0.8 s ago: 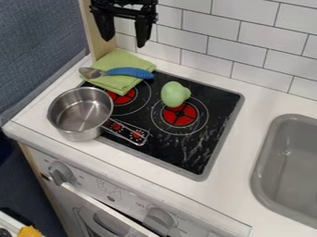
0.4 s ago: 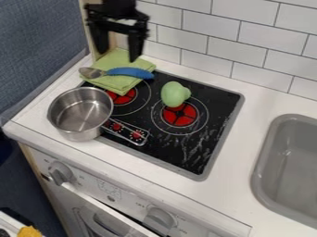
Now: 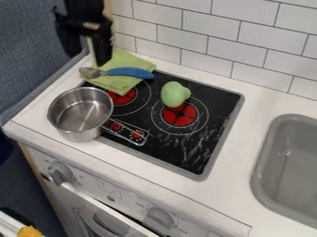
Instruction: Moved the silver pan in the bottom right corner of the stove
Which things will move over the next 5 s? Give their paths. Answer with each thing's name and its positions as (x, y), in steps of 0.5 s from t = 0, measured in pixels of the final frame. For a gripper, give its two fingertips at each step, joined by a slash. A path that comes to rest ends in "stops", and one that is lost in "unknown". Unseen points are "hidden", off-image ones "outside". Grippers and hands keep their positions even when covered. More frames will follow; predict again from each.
silver pan: (85, 115) (85, 115) (85, 115) (85, 114) (83, 110) (88, 104) (147, 114) (185, 119) (202, 121) (205, 126) (208, 130)
black robot gripper: (72, 56)/(101, 66) (65, 75)/(88, 88) (57, 94)/(75, 109) (61, 98)/(71, 109) (59, 97)/(65, 105) (61, 94)/(67, 101) (111, 112)/(117, 117) (146, 120)/(152, 124) (164, 123)/(170, 126) (168, 126)/(175, 130) (172, 130)/(180, 134)

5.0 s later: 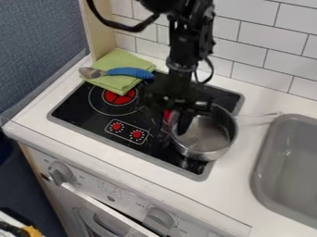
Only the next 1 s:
black robot gripper: (172, 130)/(180, 134) (160, 105)/(180, 110) (147, 79)/(179, 87)

